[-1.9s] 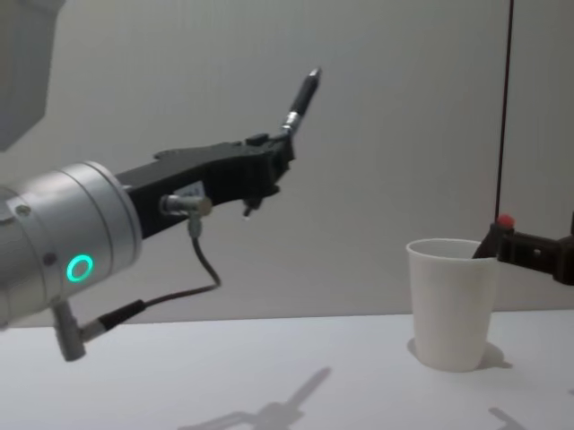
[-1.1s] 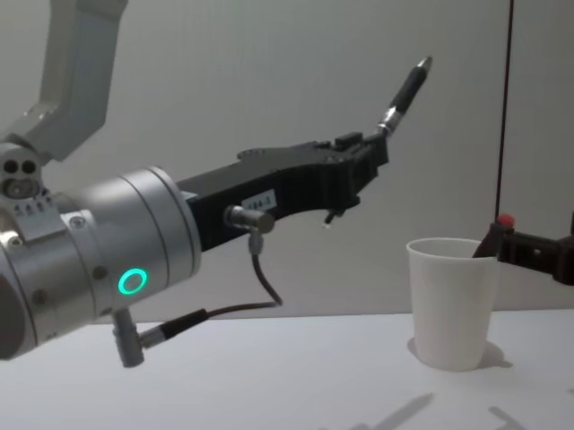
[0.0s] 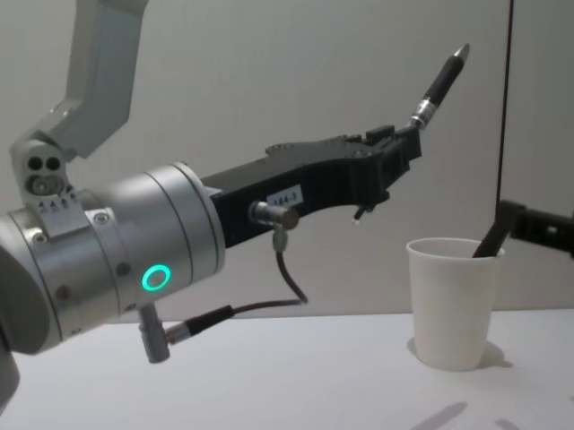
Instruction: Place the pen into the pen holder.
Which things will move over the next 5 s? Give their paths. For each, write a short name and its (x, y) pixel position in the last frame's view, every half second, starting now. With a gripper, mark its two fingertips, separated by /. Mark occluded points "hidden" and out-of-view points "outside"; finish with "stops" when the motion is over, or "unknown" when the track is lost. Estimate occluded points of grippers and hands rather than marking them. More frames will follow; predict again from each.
right gripper: (502, 214)/(572, 205) (521, 173)/(572, 180) (538, 122)/(572, 168) (540, 43)/(549, 130) (528, 0)/(515, 89) (492, 0)/(490, 93) (453, 0)/(459, 103) (436, 16)/(447, 115) (422, 29)/(437, 125) (417, 31)/(435, 125) (422, 49)/(435, 111)

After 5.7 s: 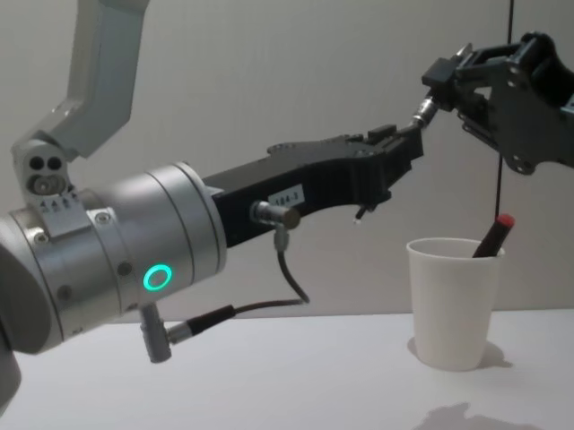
black and silver pen: (413, 131) (413, 130) (413, 130) (446, 109) (509, 82) (541, 63) (537, 72) (514, 104) (487, 143) (462, 190) (458, 260)
left gripper: (398, 138)/(414, 142) (382, 138)/(431, 142) (363, 138)/(455, 142) stops
right gripper: (429, 73)/(436, 92) (429, 73)/(436, 92) (429, 73)/(436, 92) (460, 53)/(469, 71) (522, 20)/(534, 35) (547, 0)/(561, 12) (532, 22)/(549, 28) (505, 61)/(522, 65) (475, 106)/(492, 106) (452, 137)/(472, 136) (440, 148)/(471, 146)

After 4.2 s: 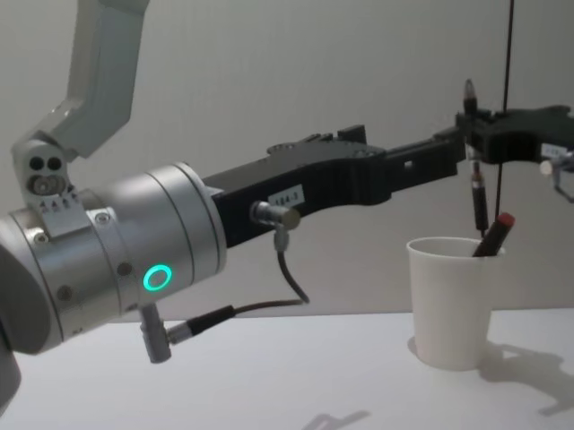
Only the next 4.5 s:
black and silver pen: (476, 159) (453, 211) (461, 292) stops
left gripper: (359, 138)/(459, 142) (359, 138)/(459, 142) (359, 138)/(459, 142) (359, 138)/(459, 142) (354, 141)/(453, 146) (326, 155)/(422, 167) (272, 172)/(362, 191) (217, 188)/(303, 215) (204, 191)/(288, 219) (202, 191)/(286, 219)
right gripper: (463, 124)/(480, 123) (445, 146)/(466, 144) (437, 149)/(474, 147) (432, 145)/(482, 137) (430, 140)/(498, 125) (441, 153)/(512, 140) (464, 188)/(539, 175) (486, 223)/(567, 211) (493, 233)/(572, 221) (496, 236)/(572, 224)

